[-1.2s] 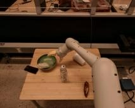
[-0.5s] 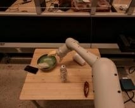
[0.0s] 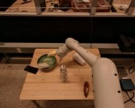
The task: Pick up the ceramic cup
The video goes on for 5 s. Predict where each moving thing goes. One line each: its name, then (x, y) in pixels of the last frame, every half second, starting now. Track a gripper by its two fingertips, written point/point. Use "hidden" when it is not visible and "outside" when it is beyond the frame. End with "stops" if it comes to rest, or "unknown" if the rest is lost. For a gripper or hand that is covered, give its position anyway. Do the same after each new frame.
robot's right gripper: (58, 61)/(48, 56) (58, 61)/(48, 56) (58, 61)/(48, 56) (63, 52)/(51, 51) (67, 46)/(55, 47) (75, 48)/(64, 50) (80, 46)/(69, 50) (81, 50)/(71, 54) (82, 52)/(72, 57) (80, 55)/(71, 60) (81, 58)/(72, 63)

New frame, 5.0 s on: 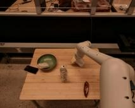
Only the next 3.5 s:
white ceramic cup: (79, 60) (78, 61) (78, 61) (78, 61) (77, 60) (77, 59) (77, 55) (78, 50)
robot's right gripper: (81, 58)/(72, 63) (80, 58)/(71, 63) (80, 57)/(70, 61) (78, 58)/(72, 60) (78, 58)/(72, 60) (77, 57)/(71, 58) (78, 53)/(72, 53) (80, 46)/(74, 46)

